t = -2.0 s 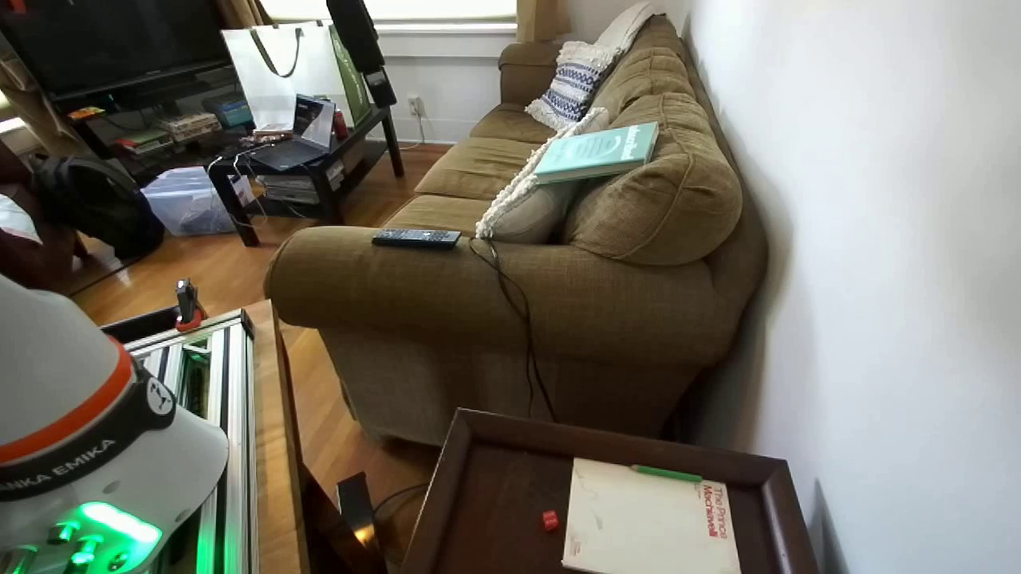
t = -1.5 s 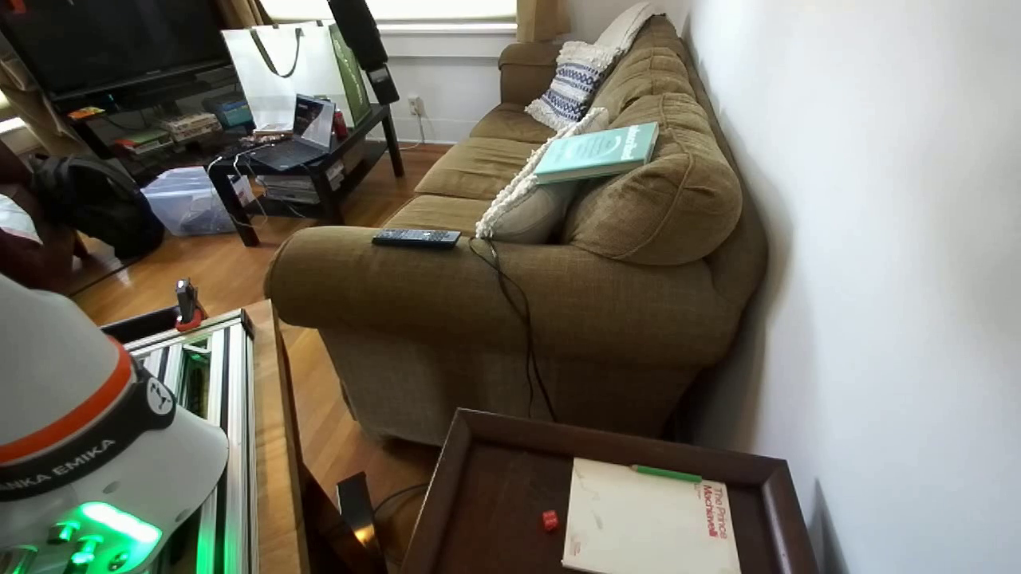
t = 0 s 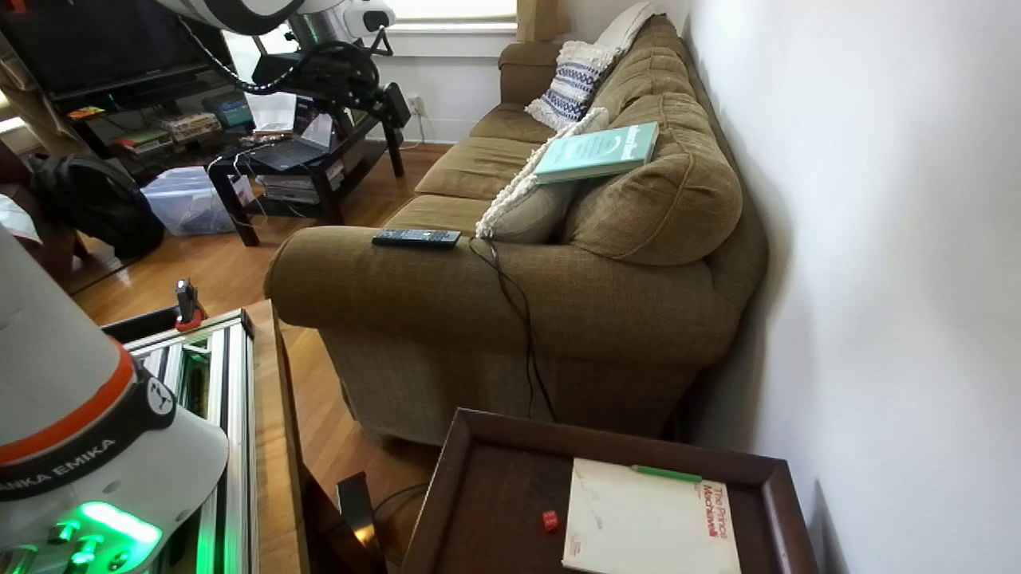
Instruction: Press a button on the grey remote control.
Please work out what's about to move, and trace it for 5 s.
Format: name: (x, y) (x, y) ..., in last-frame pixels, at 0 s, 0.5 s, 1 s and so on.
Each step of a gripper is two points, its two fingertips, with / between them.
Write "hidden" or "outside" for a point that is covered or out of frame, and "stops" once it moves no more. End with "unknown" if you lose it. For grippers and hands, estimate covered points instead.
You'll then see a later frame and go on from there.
gripper: (399, 143)/(354, 135) (404, 154)/(360, 147) (402, 165)/(358, 158) (410, 182)/(371, 179) (413, 201)/(398, 200) (395, 207)/(395, 207) (399, 207)/(399, 207) (389, 211)/(389, 211) (386, 216)/(385, 216) (394, 222)/(394, 222) (392, 222)/(391, 222)

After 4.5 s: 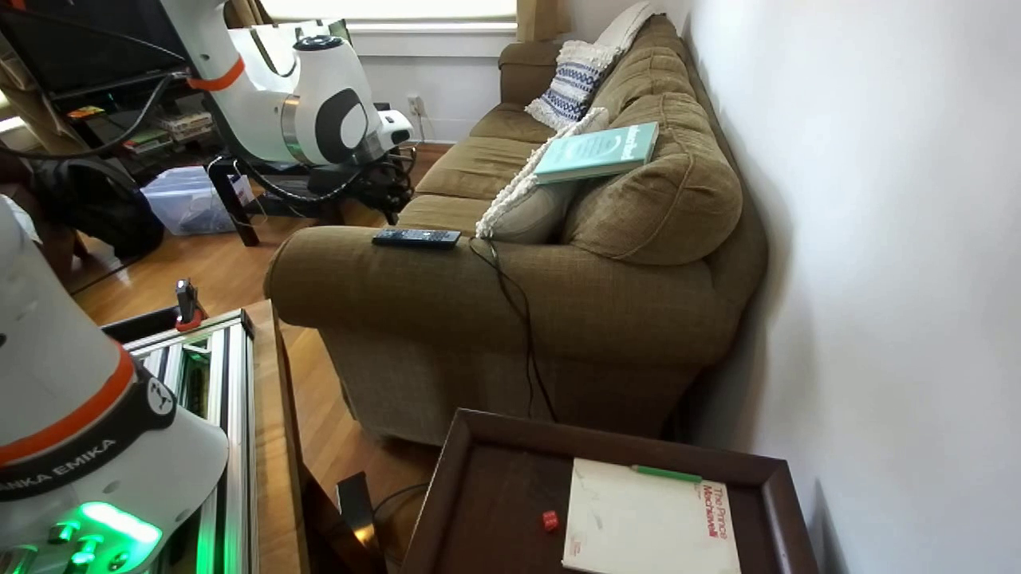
gripper: (395, 221)/(394, 221) (392, 222)/(391, 222) (393, 223)/(393, 223) (396, 224)/(395, 224) (396, 225)/(396, 225) (396, 227)/(396, 227) (397, 229)/(397, 229) (398, 230)/(397, 230) (401, 235)/(401, 235) (406, 239)/(406, 239) (408, 240)/(408, 240)

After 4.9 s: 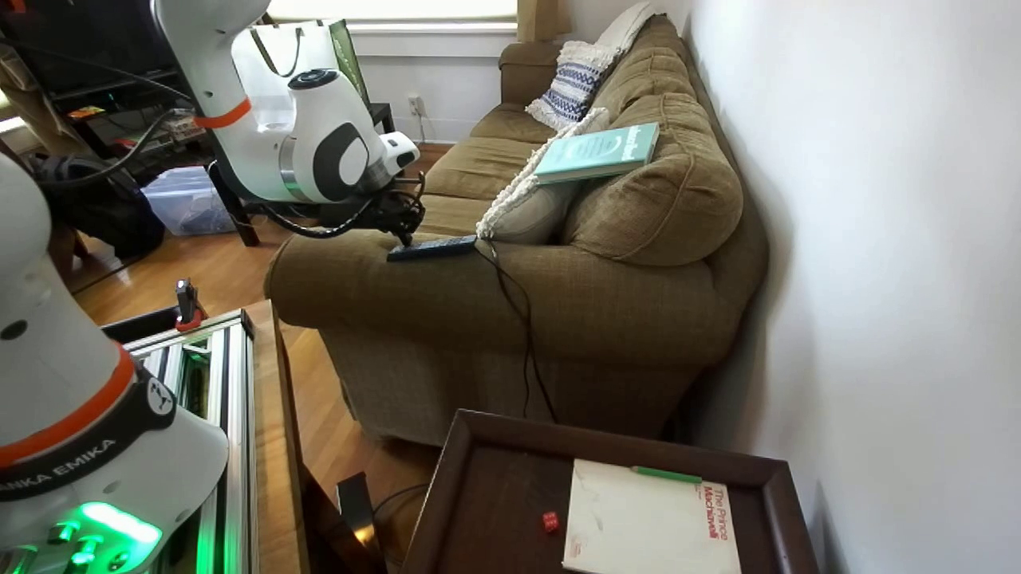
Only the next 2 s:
gripper: (408, 241)/(408, 241) (406, 239)/(406, 239) (387, 217)/(386, 216) (399, 197)/(386, 192) (399, 187)/(363, 179)

